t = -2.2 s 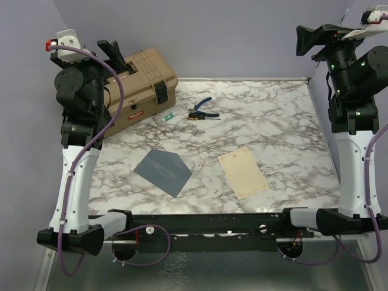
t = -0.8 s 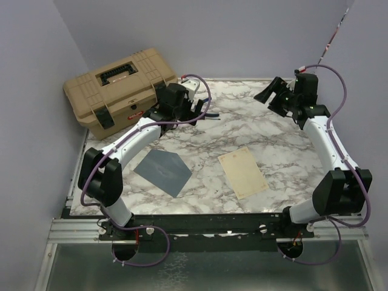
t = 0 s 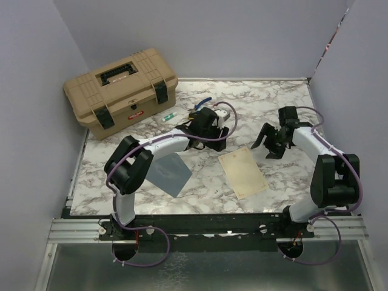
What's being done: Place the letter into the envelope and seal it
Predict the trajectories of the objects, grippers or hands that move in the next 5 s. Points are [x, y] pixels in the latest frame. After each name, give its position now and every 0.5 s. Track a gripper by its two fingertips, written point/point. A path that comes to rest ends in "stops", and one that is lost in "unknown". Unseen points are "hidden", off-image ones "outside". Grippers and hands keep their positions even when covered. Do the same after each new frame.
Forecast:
cream paper letter: [243, 173] [243, 173] [238, 167] [233, 161] [232, 161] [232, 161] [233, 162] [232, 161] [233, 149] [237, 110] [240, 86]
robot's left gripper: [216, 141]/[225, 146] [240, 159]/[242, 160] [233, 161]/[234, 162] [227, 149]/[230, 150] [226, 157]/[226, 157] [225, 158]/[225, 158] [224, 157]/[224, 157] [223, 155]/[223, 155] [220, 155]/[220, 155] [202, 108]/[220, 110] [210, 80]/[226, 88]
robot's right gripper: [253, 147]/[266, 156] [253, 165]/[266, 173] [249, 171]/[262, 180] [247, 163]/[259, 171] [246, 139]/[255, 146] [241, 134]/[247, 138] [235, 137]/[240, 139] [234, 140]/[240, 143] [236, 142]/[236, 142] [244, 98]/[244, 98] [256, 63]/[256, 63]

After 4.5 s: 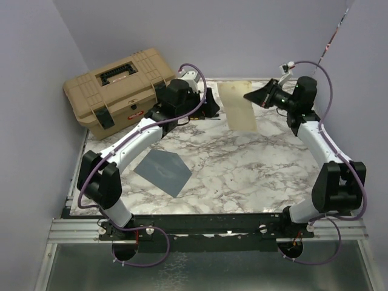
cream paper letter: [238, 106] [241, 85] [243, 70] [239, 77] [228, 86] [212, 91] [212, 99] [213, 106] [221, 106] stops
robot's left gripper: [202, 106]/[219, 108] [210, 79]/[226, 87] [218, 70]/[227, 79] [223, 79]/[223, 79] [216, 73]/[216, 73] [212, 71]/[212, 71] [217, 84]/[217, 84] [218, 87]/[218, 87] [186, 71]/[196, 78] [183, 72]/[196, 80] [210, 94]/[216, 105]
robot's right gripper: [245, 95]/[245, 95] [256, 63]/[256, 63] [261, 55]/[261, 55] [263, 56]/[263, 56] [257, 87]/[254, 76] [256, 92]/[255, 78] [238, 93]/[239, 81] [229, 109]/[227, 103] [229, 108]/[229, 108] [230, 97]/[230, 97] [228, 99]/[228, 99]

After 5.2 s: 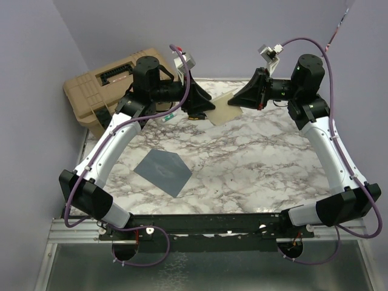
cream paper letter: [222, 108] [222, 107] [221, 97] [221, 77] [224, 78] [224, 87] [226, 108] [227, 114] [225, 124] [224, 136] [221, 146]
grey-blue envelope: [164, 172] [164, 172] [164, 172] [164, 172] [164, 172] [164, 172] [164, 172] [166, 172] [167, 174] [168, 176] [173, 174]
robot's left gripper: [212, 98]/[215, 106] [214, 105]/[214, 106] [214, 100]/[214, 100] [212, 79]/[212, 79] [214, 81]/[214, 81] [192, 98]/[206, 95] [141, 169]/[157, 157] [142, 172]/[158, 160] [156, 161]/[171, 153] [144, 175]/[162, 165] [157, 179]/[174, 170]
robot's right gripper: [228, 101]/[228, 101] [228, 101]/[228, 101] [228, 93]/[232, 88] [229, 83]/[228, 80] [227, 79]/[226, 78] [224, 84]/[224, 84] [227, 111]/[227, 111] [227, 113]/[227, 113] [226, 122]/[226, 122] [225, 138]/[225, 138] [222, 146]/[222, 146]

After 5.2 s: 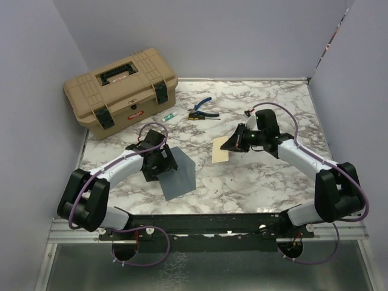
cream paper letter: [220, 150] [219, 153] [217, 161] [215, 165] [211, 164] [208, 162] [207, 163] [204, 164] [199, 161] stops
grey-blue envelope: [176, 173] [188, 169] [199, 165] [201, 165] [201, 165] [202, 164] stops
robot's left gripper: [160, 179]/[177, 170] [171, 168]/[187, 160] [184, 163]/[198, 155] [184, 166]/[196, 159] [185, 166]/[197, 160] [185, 166]/[199, 159] [185, 166]/[199, 159] [186, 166]/[198, 160] [187, 166]/[198, 161] [176, 161]/[191, 155] [163, 116]/[182, 119]
robot's right gripper: [222, 147]/[222, 147] [220, 150]/[220, 150] [216, 159]/[216, 159] [216, 165]/[216, 165] [213, 161]/[213, 161] [206, 159]/[206, 159] [207, 156]/[215, 158] [209, 162]/[210, 162] [203, 159]/[206, 160] [206, 148]/[214, 149] [209, 140]/[219, 140]

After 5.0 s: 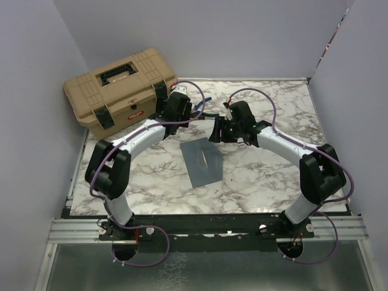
robot's left gripper: [163, 115]/[181, 119] [163, 111]/[177, 116] [162, 115]/[175, 119] [167, 117]/[175, 119] [171, 121]/[171, 121] [186, 125]/[186, 125] [206, 132]/[207, 132] [210, 124]/[210, 124] [209, 125]/[209, 125] [206, 121]/[211, 126] [210, 123]/[211, 123]
robot's right gripper: [210, 140]/[219, 140] [215, 136]/[224, 136] [219, 134]/[228, 135] [221, 136]/[229, 137] [222, 138]/[230, 139] [218, 124]/[230, 127] [211, 118]/[222, 121] [210, 122]/[217, 124] [212, 118]/[217, 121] [213, 118]/[214, 118] [212, 116]/[213, 116]

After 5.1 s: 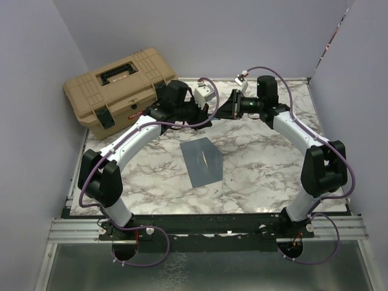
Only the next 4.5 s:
green glue stick: [211, 120] [209, 124] [207, 128] [209, 118] [209, 114] [209, 114] [209, 114] [210, 109] [213, 101] [216, 97]
robot's left gripper: [210, 123]/[211, 124] [214, 124]/[215, 125] [205, 137]/[206, 138] [208, 121]/[209, 122] [210, 118]/[211, 119] [210, 119]/[211, 119] [209, 120]/[210, 120] [210, 118]/[211, 118] [217, 102]/[218, 102] [220, 101]/[221, 101]
robot's right gripper: [214, 115]/[214, 115] [221, 116]/[221, 116] [235, 105]/[237, 105] [256, 126]/[258, 127] [243, 139]/[245, 139] [241, 142]/[244, 142] [239, 142]/[246, 142] [236, 126]/[248, 127] [217, 88]/[227, 92] [213, 91]/[217, 92]

